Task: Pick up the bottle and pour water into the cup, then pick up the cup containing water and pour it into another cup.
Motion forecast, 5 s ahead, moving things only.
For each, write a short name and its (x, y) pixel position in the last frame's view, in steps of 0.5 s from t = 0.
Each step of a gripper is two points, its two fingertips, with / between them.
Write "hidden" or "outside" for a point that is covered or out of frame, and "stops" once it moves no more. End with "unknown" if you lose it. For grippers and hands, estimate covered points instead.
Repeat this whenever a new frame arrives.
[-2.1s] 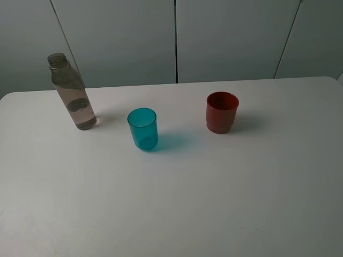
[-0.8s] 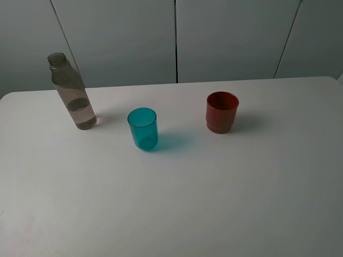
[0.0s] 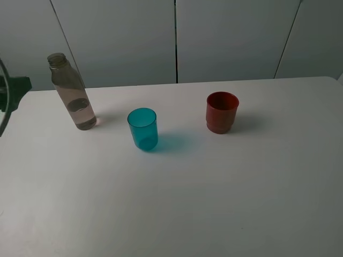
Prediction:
translucent gray bottle: (73, 93) (73, 93) (73, 93) (74, 93) (74, 92) (75, 89) (76, 84) (77, 80) (81, 79) (86, 87) (90, 99)
black two-finger gripper: (30, 81)/(3, 80) (48, 90)/(17, 90) (63, 95)/(32, 93) (78, 96)/(49, 92) (88, 93)/(61, 90) (93, 90)/(67, 86) (95, 86)/(68, 81) (96, 82)/(69, 76) (100, 86)/(75, 74) (106, 100)/(84, 79) (108, 114)/(92, 89)

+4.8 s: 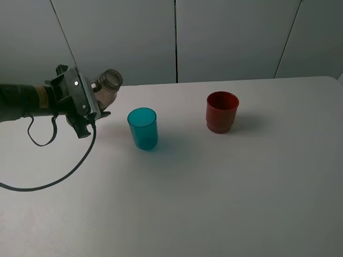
translucent gray bottle: (89, 97) (90, 101) (91, 104) (92, 101) (92, 99) (92, 97) (95, 93) (97, 92) (98, 89) (99, 86) (99, 86)
black two-finger gripper: (110, 114)/(92, 88) (106, 114)/(93, 89) (102, 115)/(94, 90) (99, 112)/(95, 86) (97, 110)/(97, 85) (96, 109)/(99, 84) (99, 105)/(103, 80) (99, 104)/(107, 80) (101, 101)/(111, 78) (102, 98)/(114, 75) (102, 97)/(115, 75)

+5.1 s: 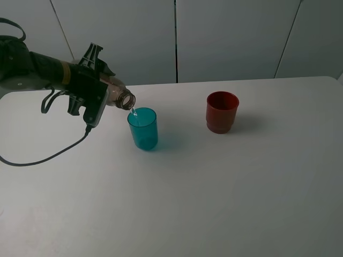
translucent gray bottle: (99, 86) (99, 86) (100, 78) (100, 77) (100, 76) (101, 74) (103, 72) (103, 70) (103, 70) (106, 68) (93, 68)
black two-finger gripper: (102, 97)/(115, 75) (102, 97)/(116, 75) (102, 90)/(116, 67) (101, 90)/(117, 68) (101, 88)/(117, 67) (100, 85)/(118, 64) (101, 83)/(121, 63) (102, 81)/(123, 62) (102, 81)/(123, 62) (108, 80)/(125, 58) (101, 77)/(105, 59)

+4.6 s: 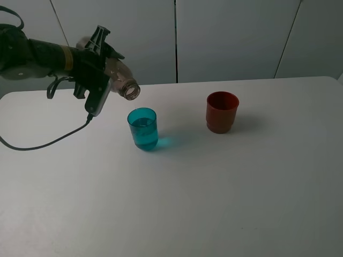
translucent gray bottle: (106, 68) (91, 67) (76, 67) (61, 66) (68, 74) (77, 83) (80, 85) stops
black two-finger gripper: (109, 80)/(125, 58) (100, 77)/(102, 59) (91, 73)/(79, 61) (82, 70)/(57, 63) (88, 77)/(63, 70) (95, 84)/(70, 77) (97, 84)/(71, 76) (88, 53)/(62, 43) (93, 40)/(72, 24) (110, 75)/(98, 54) (117, 120)/(111, 97)

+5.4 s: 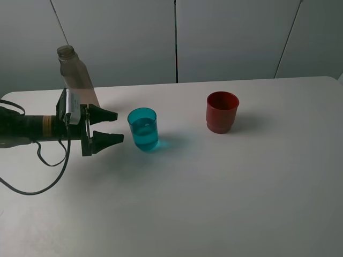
translucent teal cup: (143, 129) (143, 129) (145, 127) (145, 126) (146, 124) (150, 110) (163, 88) (183, 77) (196, 74) (201, 76) (205, 77)
black two-finger gripper: (124, 138)/(117, 116) (137, 140)/(131, 116) (154, 139)/(148, 114) (159, 136)/(152, 113) (160, 132)/(153, 112) (165, 119)/(157, 100) (177, 98)/(170, 81) (195, 87)/(189, 69) (204, 91)/(201, 66) (205, 91)/(205, 66) (207, 91)/(210, 66)

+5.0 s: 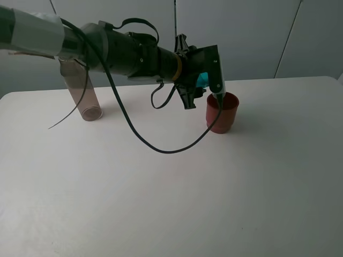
black two-finger gripper: (207, 91)/(210, 66) (205, 91)/(210, 65) (206, 89)/(211, 63) (205, 89)/(213, 63) (203, 89)/(214, 63) (202, 89)/(214, 63) (200, 89)/(215, 62) (199, 88)/(215, 63) (198, 88)/(215, 63) (200, 88)/(215, 63) (205, 89)/(214, 64)

